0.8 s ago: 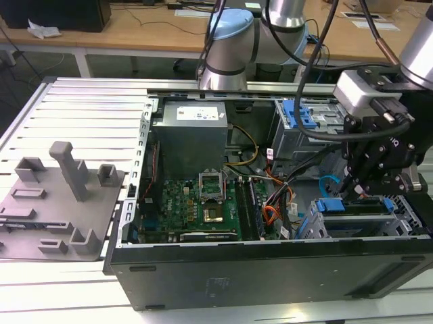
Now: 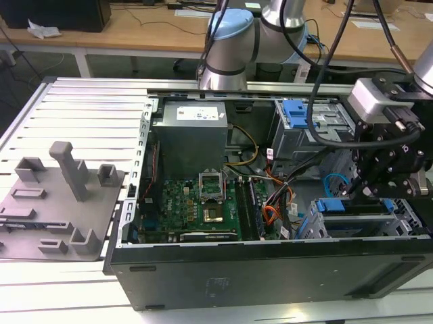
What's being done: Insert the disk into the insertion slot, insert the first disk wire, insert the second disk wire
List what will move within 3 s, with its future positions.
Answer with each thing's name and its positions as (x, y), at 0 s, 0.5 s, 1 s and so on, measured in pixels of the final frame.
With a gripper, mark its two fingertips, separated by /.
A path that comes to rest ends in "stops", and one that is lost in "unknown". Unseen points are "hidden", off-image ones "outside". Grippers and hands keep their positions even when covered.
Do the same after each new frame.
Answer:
gripper: (352, 194)/(354, 198) (353, 196)/(355, 199) (354, 197)/(356, 201) (353, 200)/(355, 204) (353, 200)/(355, 204) (355, 194)/(360, 202) (362, 189)/(364, 192)

